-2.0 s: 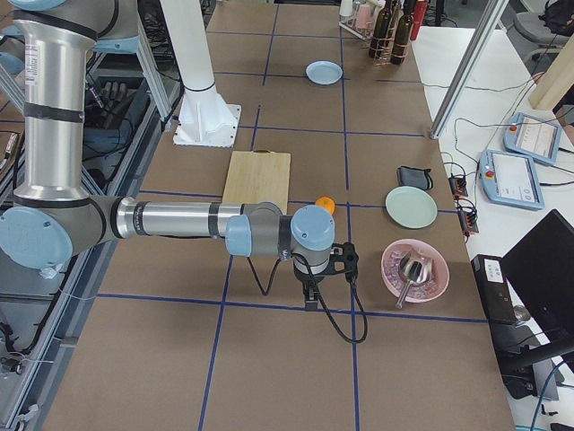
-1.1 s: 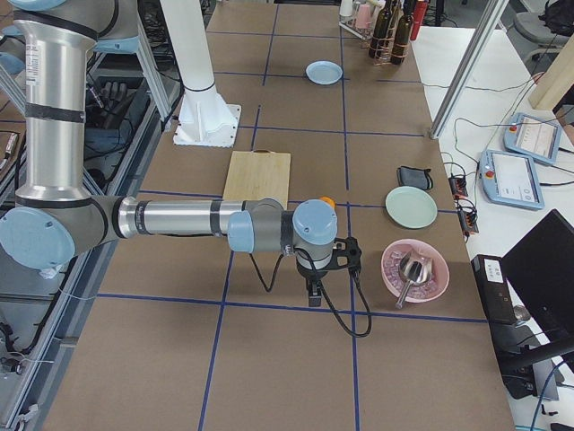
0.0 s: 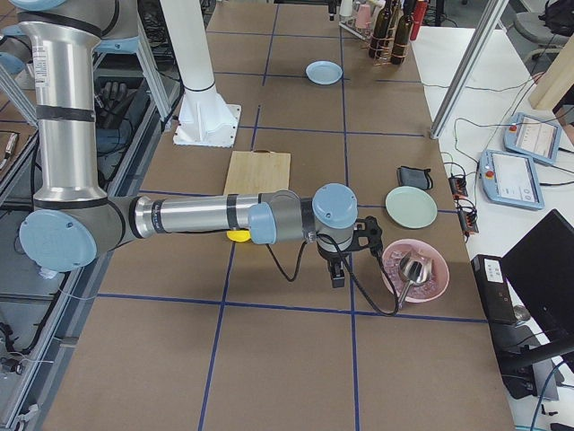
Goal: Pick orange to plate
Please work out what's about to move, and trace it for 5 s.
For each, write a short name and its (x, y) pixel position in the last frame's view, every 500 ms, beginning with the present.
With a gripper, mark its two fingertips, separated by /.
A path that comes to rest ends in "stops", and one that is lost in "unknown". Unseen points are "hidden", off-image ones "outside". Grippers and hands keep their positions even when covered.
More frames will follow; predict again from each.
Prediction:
light blue plate: (324, 73) (324, 73) (324, 73) (324, 73) (324, 73) (324, 73) (324, 72) (327, 71) (329, 69) (326, 86) (322, 103)
robot's left gripper: (335, 10)/(332, 17) (329, 28)/(328, 34) (327, 36)/(326, 43) (323, 49)/(324, 56) (321, 57)/(322, 64) (322, 59)/(323, 65) (322, 61)/(323, 66) (322, 63)/(322, 64) (328, 57)/(328, 58) (338, 66)/(338, 66) (323, 95)/(323, 95)
robot's right gripper: (331, 249)/(336, 280) (333, 245)/(338, 276) (334, 243)/(339, 274) (333, 243)/(338, 274) (333, 243)/(337, 274) (333, 243)/(337, 274) (332, 243)/(337, 274) (333, 243)/(337, 274) (334, 239)/(338, 270) (335, 222)/(336, 252) (340, 199)/(340, 225)

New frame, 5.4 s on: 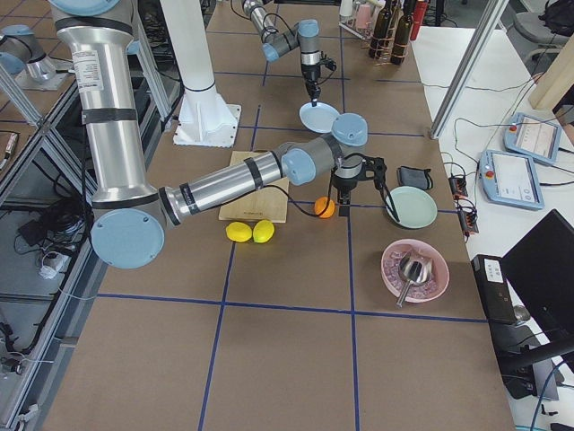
orange: (325, 207) (325, 207) (325, 207) (325, 207) (325, 207) (325, 205) (325, 204) (327, 177) (328, 140) (323, 135) (318, 130)
light blue plate: (319, 118) (316, 123) (314, 128) stops
robot's left gripper: (310, 110)/(310, 110) (310, 111)/(312, 113) (323, 84)/(328, 89) (334, 62)/(338, 68) (336, 58)/(339, 65) (335, 58)/(339, 65) (335, 57)/(339, 64) (337, 52)/(339, 60) (340, 41)/(339, 50) (342, 25)/(339, 35) (342, 23)/(338, 32)
robot's right gripper: (343, 186)/(343, 210) (343, 179)/(343, 202) (338, 183)/(339, 204) (328, 188)/(329, 208) (323, 192)/(325, 210) (325, 196)/(326, 214) (325, 198)/(327, 214) (330, 176)/(332, 190) (330, 136)/(330, 149) (324, 122)/(323, 134) (317, 121)/(316, 132)

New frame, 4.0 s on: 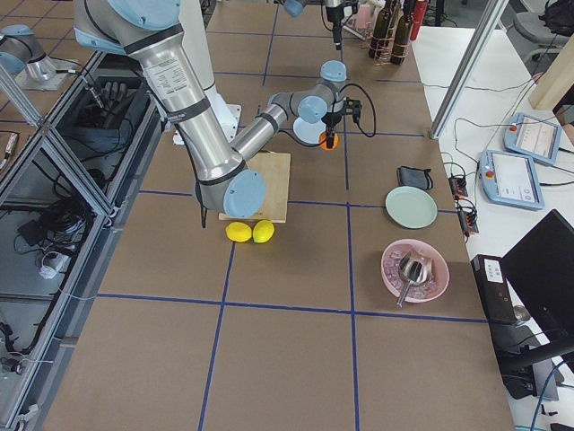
orange: (328, 140) (323, 135) (318, 130) stops
robot's left gripper: (340, 41)/(339, 50) (342, 25)/(339, 35) (342, 23)/(338, 32) (342, 23)/(339, 32) (339, 21)/(335, 31) (338, 1)/(331, 11) outside outside outside outside outside
robot's right gripper: (330, 136)/(330, 149) (324, 122)/(323, 134) (317, 121)/(316, 132) (317, 119)/(317, 130) (322, 107)/(321, 121) (328, 126)/(330, 142) (338, 169)/(346, 190) (331, 228)/(340, 255) (318, 257)/(324, 287) (313, 273)/(316, 305) (313, 275)/(315, 308)

